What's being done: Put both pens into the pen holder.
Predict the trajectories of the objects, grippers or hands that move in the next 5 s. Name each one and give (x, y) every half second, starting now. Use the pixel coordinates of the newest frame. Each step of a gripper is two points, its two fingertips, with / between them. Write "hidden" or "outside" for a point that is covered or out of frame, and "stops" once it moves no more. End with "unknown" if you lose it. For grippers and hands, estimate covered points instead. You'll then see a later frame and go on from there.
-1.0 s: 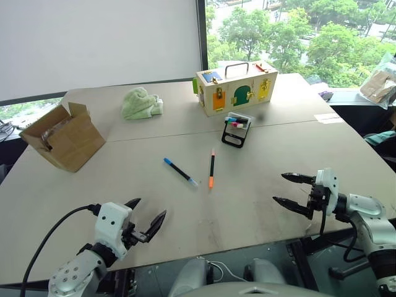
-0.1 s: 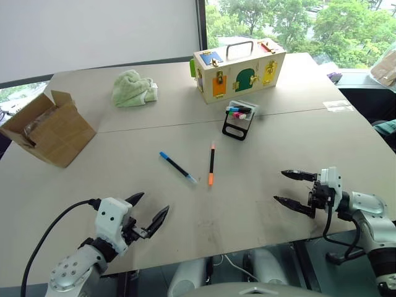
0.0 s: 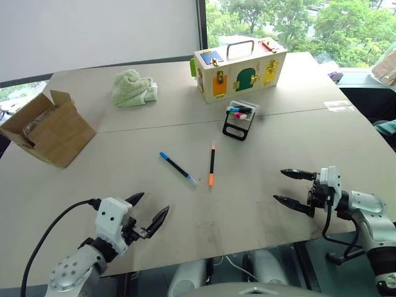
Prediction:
blue-capped black pen: (179, 168) (179, 168) (179, 168) (180, 166) (182, 165) (179, 167) hidden (191, 146) (221, 145) (220, 130) (229, 83)
left gripper: (145, 192)/(170, 206) (145, 191)/(170, 204) (145, 192)/(170, 206) (147, 180)/(173, 190) (153, 148)/(179, 151) (161, 162)/(187, 160) (166, 170)/(170, 170) (192, 139)/(196, 140) (222, 137)/(229, 141) (208, 132)/(231, 142) (192, 126)/(215, 140)
right gripper: (280, 171)/(273, 196) (280, 171)/(272, 196) (280, 172)/(272, 197) (278, 170)/(272, 196) (259, 150)/(254, 182) (257, 148)/(252, 181) (259, 148)/(252, 179) (238, 121)/(225, 132) (210, 121)/(207, 123) (215, 102)/(212, 106) (222, 58)/(217, 67)

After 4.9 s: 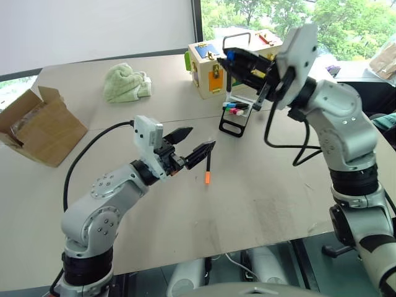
blue-capped black pen: (229, 76) (228, 108) (236, 113) (239, 115) (241, 115) (241, 115) (238, 114) hidden hidden hidden hidden
orange-capped black pen: (209, 161) (209, 161) (209, 161) (210, 161) (214, 160) (225, 151) (229, 149) (227, 133) (225, 116) (224, 107) (228, 111)
left gripper: (193, 127)/(216, 141) (187, 119)/(212, 135) (196, 134)/(220, 146) (203, 151)/(219, 158) (211, 162)/(218, 165) (223, 159)/(226, 161) (227, 159)/(230, 162) (215, 145)/(222, 150) (203, 131)/(213, 137) (195, 123)/(208, 130) (193, 124)/(207, 130)
right gripper: (223, 50)/(217, 59) (218, 93)/(215, 101) (233, 78)/(220, 107) (250, 116)/(236, 141) (252, 145)/(240, 160) (233, 140)/(225, 146) (220, 129)/(217, 132) (216, 115)/(213, 120) (211, 100)/(209, 107) (208, 92)/(206, 99) (215, 91)/(210, 104)

